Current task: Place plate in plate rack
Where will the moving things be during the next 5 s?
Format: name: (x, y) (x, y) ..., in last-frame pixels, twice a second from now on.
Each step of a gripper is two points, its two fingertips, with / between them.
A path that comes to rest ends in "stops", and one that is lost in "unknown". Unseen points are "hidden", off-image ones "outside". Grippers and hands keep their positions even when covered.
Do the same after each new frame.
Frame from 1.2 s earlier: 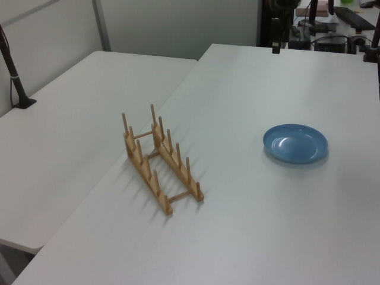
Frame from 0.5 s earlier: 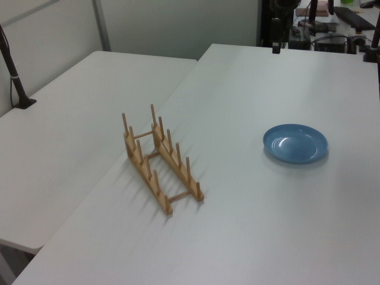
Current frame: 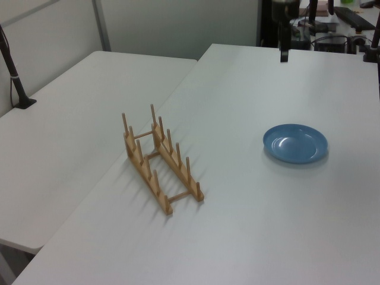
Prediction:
blue plate: (295, 144) (295, 144) (295, 144) (287, 133) (276, 118) (234, 88) (187, 82) (161, 93) (156, 112) (157, 126) (161, 135)
gripper: (283, 50)/(284, 61) (281, 95)/(288, 104) (281, 120)/(287, 127) (284, 127)/(285, 128) (272, 102)/(272, 103) (240, 64)/(240, 65) (205, 57)/(204, 58) (184, 74)/(183, 74) (181, 88)/(180, 89) (180, 102)/(179, 104) (186, 94)/(175, 109)

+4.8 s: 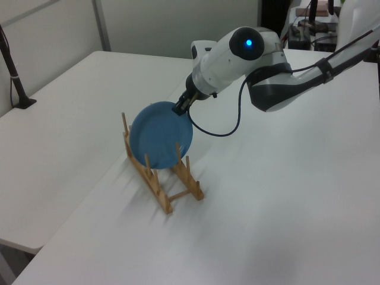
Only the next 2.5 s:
gripper: (185, 97)/(176, 109) (188, 80)/(173, 97) (220, 67)/(207, 84) (267, 45)/(260, 57) (289, 38)/(282, 49) (290, 39)/(283, 50)

